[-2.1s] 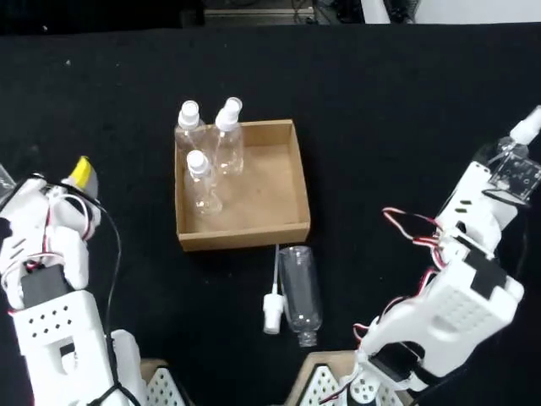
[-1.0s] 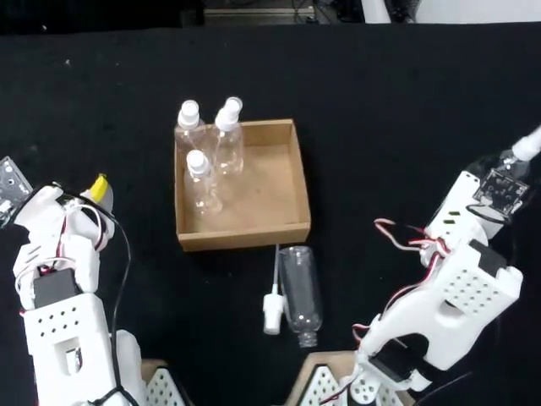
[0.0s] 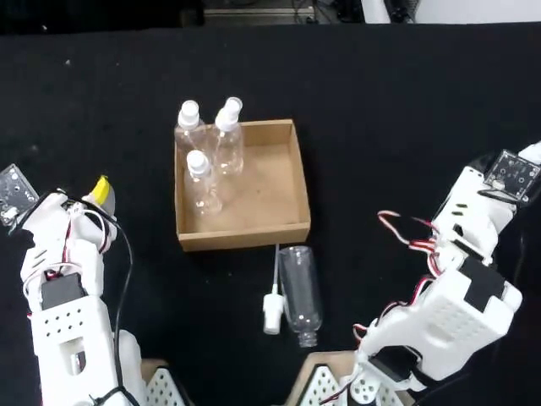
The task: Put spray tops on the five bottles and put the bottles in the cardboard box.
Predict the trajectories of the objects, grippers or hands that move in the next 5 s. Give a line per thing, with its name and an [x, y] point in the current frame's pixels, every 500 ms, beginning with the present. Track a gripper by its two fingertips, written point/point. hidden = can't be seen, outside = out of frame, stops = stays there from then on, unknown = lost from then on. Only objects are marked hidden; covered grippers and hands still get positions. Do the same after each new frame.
clear bottle with white spray top: [506, 173] [508, 173] [499, 164] [489, 155] [436, 127] [312, 117] [281, 127] [278, 133] stops
left gripper: [105, 176]/[99, 183] [105, 176]/[99, 183] [105, 176]/[99, 183] [105, 176]/[99, 183] [105, 176]/[99, 183] [99, 177]/[93, 183] [90, 178]/[85, 184] stops
right gripper: [489, 155]/[511, 181] [498, 152]/[517, 180] [485, 146]/[508, 171] [473, 141]/[498, 163] [411, 120]/[443, 136] [287, 113]/[322, 119] [260, 122]/[295, 125] [259, 128]/[293, 130] [258, 130]/[292, 132] [258, 130]/[292, 131] [256, 128]/[292, 127]

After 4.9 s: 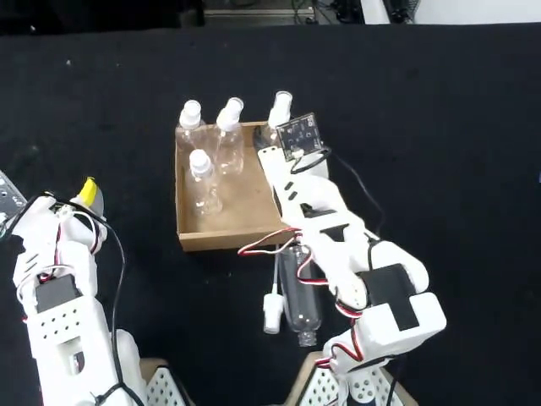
right gripper: [257, 128]/[292, 129] [254, 127]/[292, 122] [255, 131]/[298, 127] [263, 148]/[293, 143] [270, 164]/[288, 159] [272, 170]/[286, 165] [273, 172]/[284, 169] [273, 171]/[283, 167] [272, 168]/[282, 165] [273, 164]/[283, 161] [298, 222]/[308, 217]

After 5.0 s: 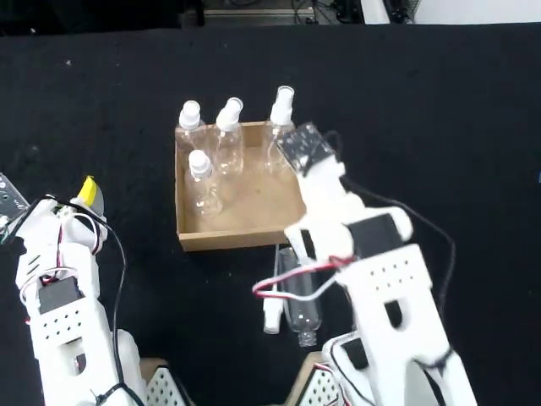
clear uncapped bottle: [301, 293] [301, 293] [307, 293] [313, 293] [320, 293] [361, 285] [402, 277] stops
right gripper: [298, 222]/[308, 217] [300, 252]/[310, 248] [298, 262]/[308, 258] [296, 272]/[306, 268] [294, 282]/[304, 277] [356, 271]/[366, 270] [418, 259]/[429, 262] [425, 265]/[435, 261] [478, 233]/[490, 225] [454, 255]/[453, 239] [431, 277]/[416, 252]

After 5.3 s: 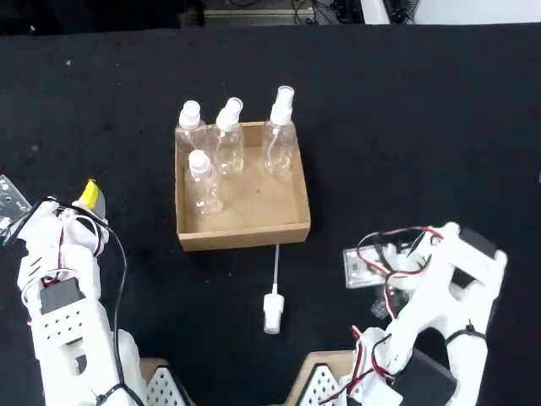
clear uncapped bottle: [405, 276] [422, 281] [464, 277] [465, 277] [472, 270] [479, 264] [488, 261] [499, 261] [511, 261] stops
left gripper: [92, 179]/[87, 186] [92, 179]/[87, 186] [92, 179]/[87, 186] [92, 179]/[87, 186] [95, 177]/[89, 184] [97, 175]/[91, 182] [129, 191]/[119, 196] [205, 232]/[188, 234] [281, 273]/[256, 272] [295, 294]/[266, 294] [288, 309]/[260, 310]
right gripper: [417, 290]/[394, 261] [415, 296]/[425, 263] [447, 284]/[479, 266] [449, 285]/[479, 265] [456, 277]/[488, 264] [463, 269]/[496, 264] [471, 263]/[506, 264] [482, 262]/[516, 265] [493, 260]/[527, 266] stops

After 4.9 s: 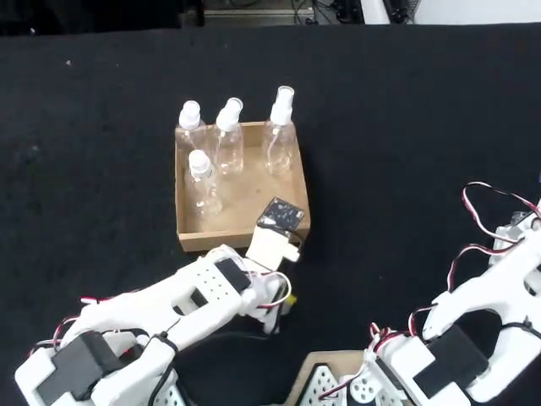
clear uncapped bottle: [513, 261] [515, 259] [517, 257] [514, 257] [491, 253] [431, 243] [383, 236] [377, 240] stops
white spray top with tube: [274, 297] hidden hidden hidden hidden hidden [62, 207] [67, 245] [75, 272] [79, 289] [79, 290]
left gripper: [292, 306]/[263, 308] [269, 321]/[250, 318] [248, 332]/[237, 326] [241, 316]/[230, 307] [234, 251]/[223, 244] [142, 243]/[129, 239] [69, 244]/[53, 243] [74, 285]/[51, 279] [56, 285]/[34, 284] [40, 265]/[14, 277] [70, 265]/[38, 284]
right gripper: [495, 260]/[529, 266] [498, 257]/[532, 265] [500, 255]/[534, 263] [497, 254]/[531, 262] [474, 248]/[507, 257] [415, 238]/[449, 246] [368, 232]/[401, 238] [363, 237]/[396, 243] stops

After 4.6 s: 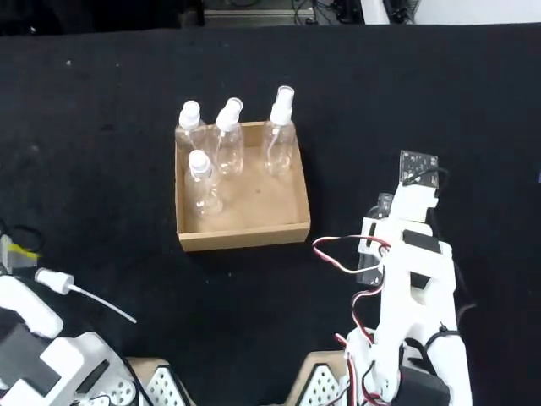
clear uncapped bottle: [376, 241] [376, 241] [376, 241] [376, 241] [376, 241] [376, 241] [376, 241] [376, 241] [375, 243] [375, 243] [384, 218]
white spray top with tube: [79, 290] [79, 290] [54, 298] hidden hidden hidden hidden hidden hidden hidden hidden
left gripper: [39, 258]/[10, 275] [78, 267]/[45, 287] [66, 277]/[39, 285] [51, 264]/[28, 272] [61, 259]/[33, 271] [67, 261]/[36, 273] [65, 266]/[37, 275] [62, 271]/[39, 277] [59, 270]/[44, 274] [41, 258]/[27, 262] [33, 215]/[19, 220]
right gripper: [362, 238]/[395, 244] [361, 239]/[394, 244] [361, 239]/[394, 244] [361, 239]/[394, 244] [361, 239]/[394, 244] [361, 239]/[394, 244] [361, 239]/[394, 244] [361, 239]/[394, 244] [360, 240]/[393, 246] [360, 240]/[393, 246] [369, 212]/[402, 219]

